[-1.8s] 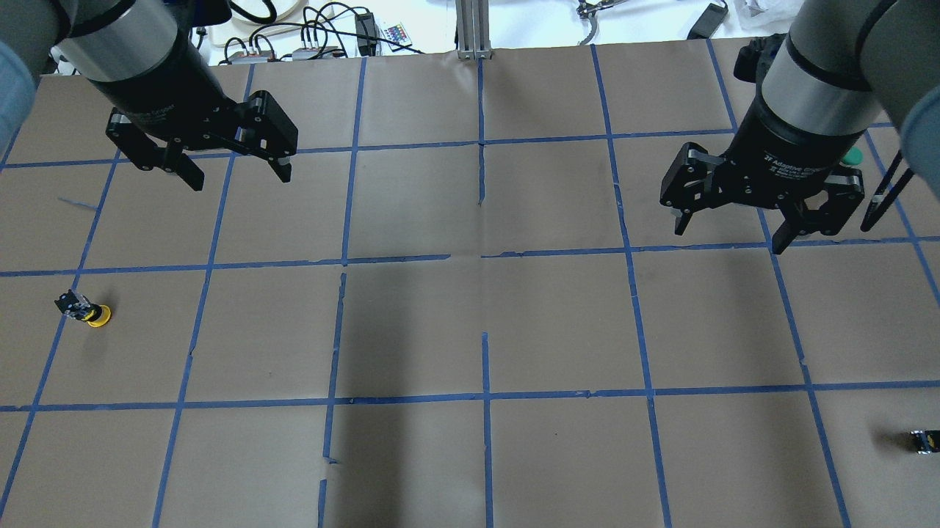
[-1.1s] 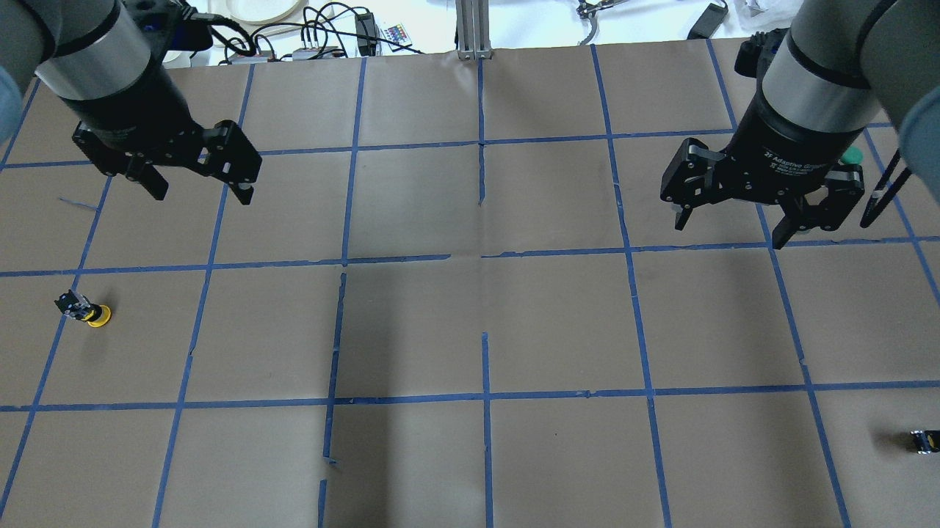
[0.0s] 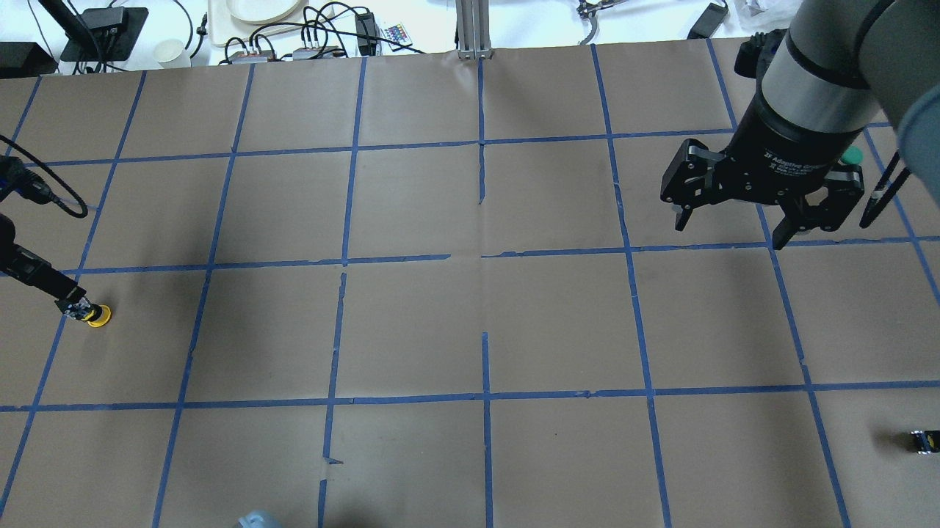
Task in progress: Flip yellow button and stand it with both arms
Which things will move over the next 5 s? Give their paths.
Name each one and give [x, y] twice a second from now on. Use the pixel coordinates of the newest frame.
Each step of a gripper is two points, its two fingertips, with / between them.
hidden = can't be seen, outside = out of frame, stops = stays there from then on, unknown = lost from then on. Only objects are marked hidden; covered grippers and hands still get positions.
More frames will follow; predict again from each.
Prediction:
yellow push button: [85, 311] [85, 311] [85, 311] [85, 311] [85, 311] [83, 309] [81, 306] [125, 291] [211, 255] [337, 194] [418, 134]
robot's left gripper: [41, 272]/[86, 297] [38, 277]/[71, 304] [61, 287]/[89, 315] [63, 284]/[92, 313] [71, 291]/[98, 318] [79, 300]/[96, 317] [74, 295]/[87, 308] [96, 286]/[109, 298] [187, 244]/[202, 250] [309, 186]/[327, 183] [411, 145]/[425, 126]
robot's right gripper: [684, 227]/[773, 243] [684, 228]/[773, 244] [684, 228]/[773, 245] [684, 229]/[773, 245] [684, 229]/[773, 246] [684, 229]/[773, 246] [662, 226]/[748, 249] [628, 218]/[706, 258] [615, 214]/[679, 279] [607, 173]/[652, 257] [585, 117]/[611, 207]

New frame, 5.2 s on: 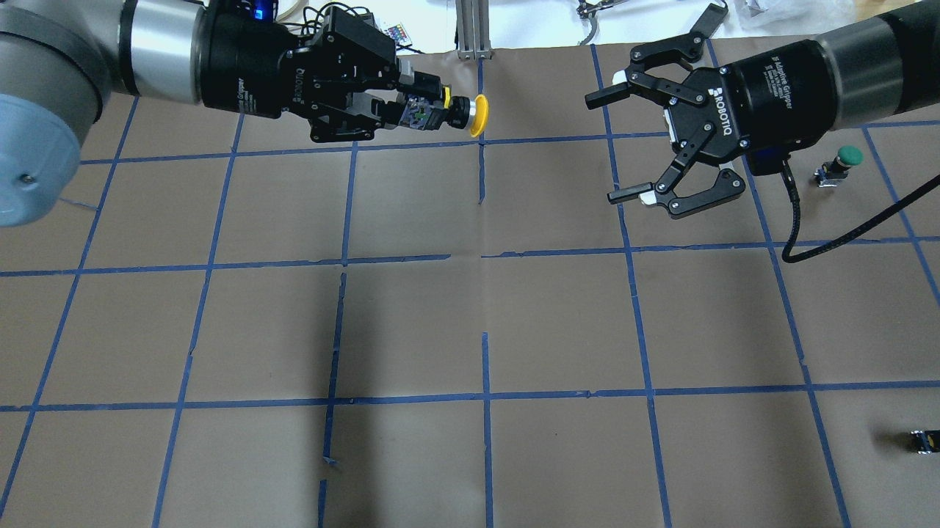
yellow push button: [442, 113] [463, 69] [485, 41] [489, 41] [492, 42] [493, 34] [493, 33] [493, 32] [494, 30] [497, 27] [525, 36]
robot's left gripper: [431, 122]/[443, 96] [457, 72]/[462, 34] [478, 60]/[481, 17] [481, 58]/[484, 16] [485, 62]/[488, 21] [487, 54]/[489, 11] [487, 53]/[489, 9] [487, 53]/[489, 9] [487, 52]/[488, 8] [478, 65]/outside [466, 73]/outside
robot's right gripper: [585, 111]/[607, 198] [587, 76]/[598, 163] [585, 48]/[595, 135] [555, 38]/[568, 130] [541, 12]/[550, 101] [525, 18]/[535, 106] [524, 4]/[531, 91] [517, 12]/[522, 81] [512, 22]/[514, 61] [514, 19]/[516, 58] [541, 29]/[543, 68]

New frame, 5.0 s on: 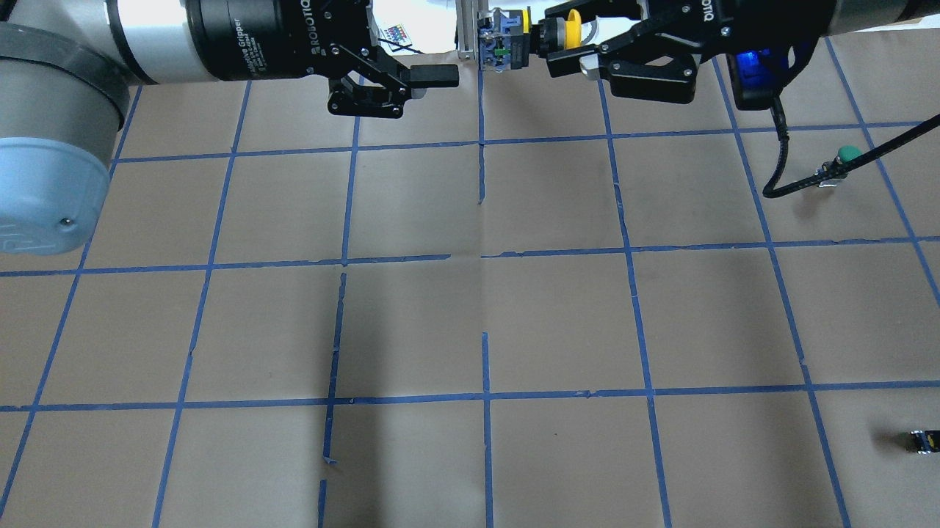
yellow push button: [527, 37] [606, 174] [680, 221] [816, 256] [891, 260] [902, 262] [902, 268] [898, 275] [891, 281] [886, 284] [879, 287]
robot's left gripper: [466, 73]/outside [450, 90]/outside [403, 135]/[444, 67] [306, 186]/[373, 160] [179, 200]/[257, 199] [211, 179]/[289, 180] [231, 183]/[307, 182] stops
robot's right gripper: [544, 33]/[547, 72] [610, 158]/[630, 193] [711, 217]/[743, 236] [831, 241]/[860, 239] [888, 254]/[903, 237] [902, 263]/[907, 240] [907, 273]/[905, 250] [904, 282]/[897, 258] [898, 289]/[890, 266] [890, 295]/[882, 271] [890, 297]/[881, 272]

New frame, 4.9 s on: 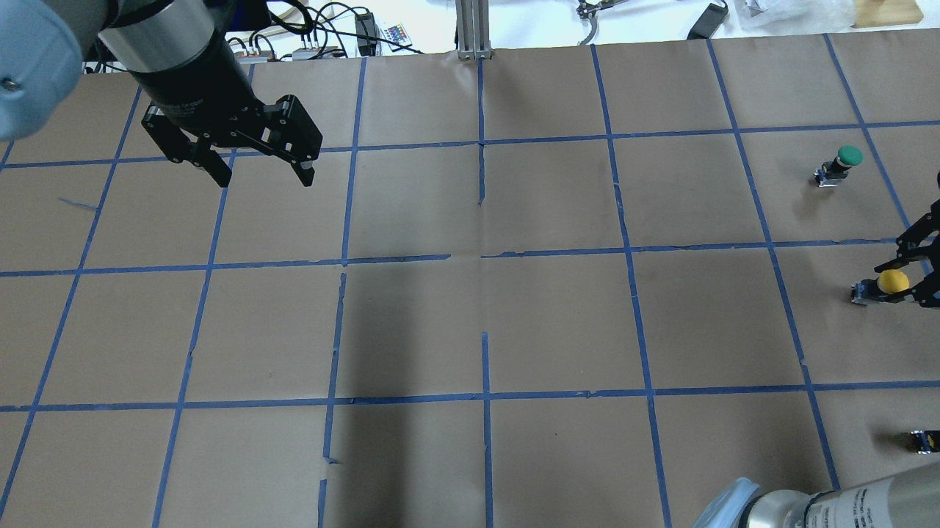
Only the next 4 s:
robot's right gripper: [890, 297]/[881, 272] [892, 302]/[880, 267] [915, 295]/[906, 243] [919, 278]/[937, 232] [849, 268]/[910, 255] [739, 257]/[821, 266] [671, 281]/[760, 294] [670, 273]/[759, 286] [680, 240]/[770, 252]

